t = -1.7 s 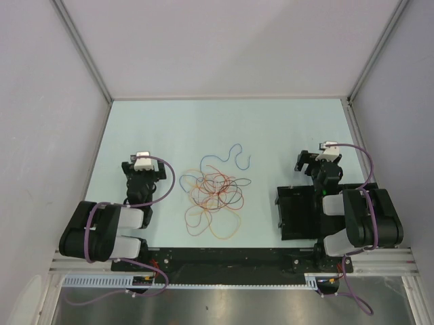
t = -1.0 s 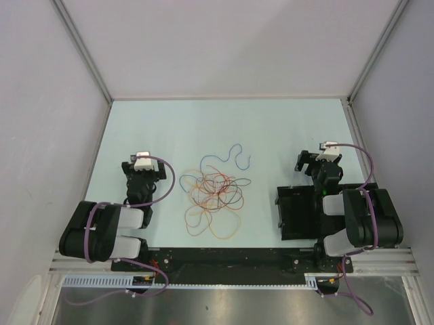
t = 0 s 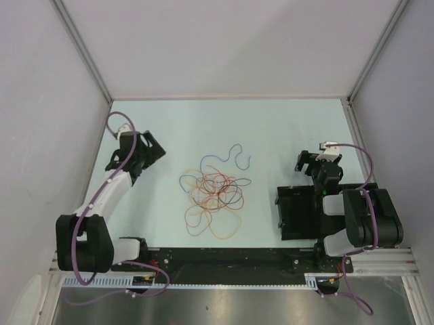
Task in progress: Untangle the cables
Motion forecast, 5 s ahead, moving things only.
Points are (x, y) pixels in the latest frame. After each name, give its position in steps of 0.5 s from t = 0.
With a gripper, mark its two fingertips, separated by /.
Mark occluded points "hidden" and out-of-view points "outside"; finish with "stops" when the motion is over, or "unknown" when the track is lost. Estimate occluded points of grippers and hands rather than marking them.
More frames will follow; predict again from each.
robot's left gripper: (144, 162)/(161, 149) (179, 145)/(199, 142) (197, 143)/(212, 148) (203, 149)/(214, 156) (207, 149)/(216, 156) (206, 151)/(218, 159) (211, 151)/(219, 157) (220, 151)/(220, 151) (214, 124)/(221, 126) (172, 148)/(196, 153) (160, 158)/(184, 163)
robot's right gripper: (301, 155)/(322, 157) (301, 155)/(322, 157) (301, 155)/(322, 157) (300, 155)/(322, 157) (300, 155)/(322, 157) (300, 155)/(322, 157) (300, 155)/(322, 157) (301, 155)/(322, 157) (292, 130)/(315, 132) (247, 139)/(261, 137) (224, 152)/(233, 148)

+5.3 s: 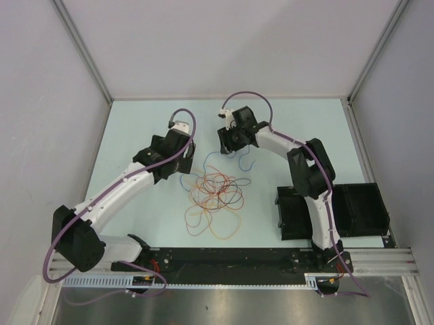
blue cable: (218, 164) (218, 162) (228, 150) (282, 87) (301, 121) (318, 159) (336, 197) (328, 201) (324, 206) (319, 209) (305, 206)
robot's right gripper: (222, 153)/(230, 149) (223, 158)/(227, 156) (226, 139)/(226, 139) (283, 78)/(283, 78) (336, 106)/(336, 106) (352, 156)/(352, 156) (346, 174)/(346, 174) (336, 184)/(336, 184) (330, 190)/(330, 190) (321, 189)/(321, 189) (303, 180)/(303, 180)

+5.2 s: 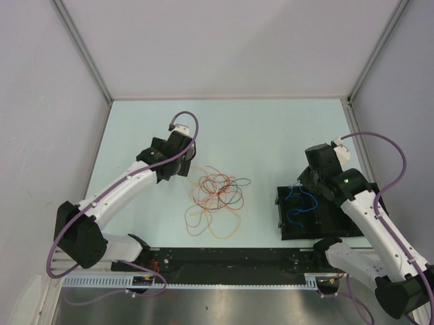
blue cable: (300, 204) (299, 214) stops
robot's left gripper: (156, 162)/(179, 167) (157, 163)/(180, 168) (157, 163)/(180, 169) (157, 163)/(180, 169) (158, 164)/(181, 169) (158, 164)/(181, 169) (158, 165)/(180, 171) (180, 171)/(201, 179) (216, 178)/(233, 188) (219, 180)/(232, 189) (229, 185)/(229, 185)
robot's right gripper: (302, 179)/(302, 179) (294, 206)/(294, 206) (292, 200)/(292, 200) (288, 197)/(288, 197) (279, 193)/(288, 197) (282, 197)/(299, 205) (280, 185)/(303, 194) (276, 182)/(296, 189) (282, 176)/(303, 184) stops

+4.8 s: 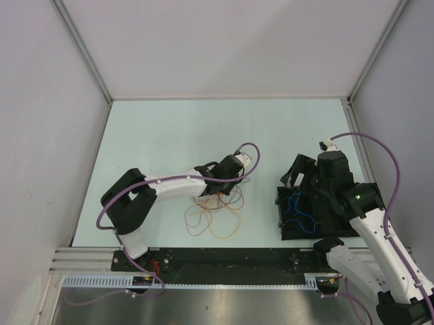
dark brown cable: (227, 192) (225, 186) (227, 183) (229, 180) (230, 178) (229, 180) (242, 176) (276, 162) (317, 161) (344, 174) (339, 191)
robot's left gripper: (225, 183)/(230, 186) (229, 174)/(229, 174) (220, 136)/(220, 136) (219, 160)/(219, 160) (222, 166)/(222, 166) (222, 166)/(222, 166) (210, 153)/(227, 173) (181, 160)/(204, 174) (179, 162)/(203, 174) stops
robot's right gripper: (282, 179)/(304, 186) (279, 177)/(299, 183) (261, 152)/(274, 148) (255, 161)/(264, 149) (237, 168)/(246, 156) (228, 177)/(233, 171) (230, 173)/(230, 173) (268, 146)/(268, 146) (326, 147)/(326, 147) (362, 160)/(362, 160) (359, 181)/(359, 181)

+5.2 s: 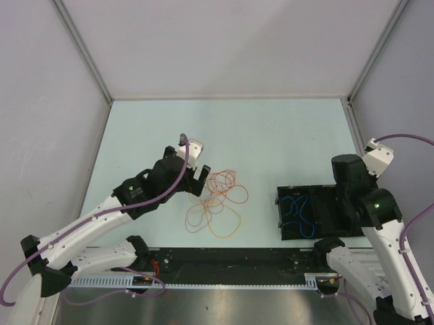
blue cable: (298, 216) (298, 216) (298, 216) (298, 214) (295, 203) (292, 192) stops
dark brown cable: (336, 198) (336, 196) (333, 198) (329, 196) (323, 185) (318, 177) stops
black compartment tray: (332, 211) (332, 211) (332, 211) (331, 209) (327, 195) (322, 183) stops
robot's left gripper: (181, 165)/(204, 177) (177, 164)/(201, 175) (174, 162)/(198, 172) (173, 163)/(197, 172) (171, 162)/(195, 171) stops
robot's right gripper: (355, 179)/(355, 179) (353, 185)/(353, 185) (338, 201)/(338, 201) (327, 197)/(327, 197) (315, 178)/(315, 178) (315, 174)/(315, 174) (308, 173)/(319, 182) (328, 163)/(339, 172) (341, 169)/(344, 172) (339, 172)/(341, 174) (327, 177)/(328, 178)

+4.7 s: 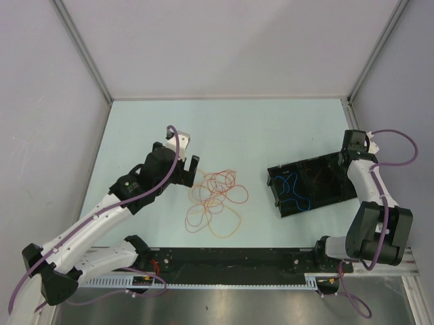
red cable: (224, 186) (224, 186) (224, 186) (224, 186) (224, 186) (224, 186) (224, 183) (224, 174) (225, 166) (224, 172) (224, 181)
robot's left gripper: (169, 161)/(193, 169) (169, 161)/(193, 169) (174, 165)/(197, 174) (197, 178)/(218, 183) (206, 182)/(222, 184) (210, 182)/(216, 183) (212, 183)/(212, 183) (216, 134)/(216, 134) (213, 144)/(213, 144) (208, 147)/(208, 147) (204, 178)/(204, 178)
robot's right gripper: (334, 171)/(335, 172) (329, 174)/(331, 175) (311, 160)/(327, 170) (286, 165)/(304, 171) (286, 169)/(304, 174) (286, 172)/(304, 177) (286, 172)/(304, 178) (266, 162)/(280, 163) (253, 162)/(263, 159) (233, 172)/(245, 169) (239, 175)/(253, 179)

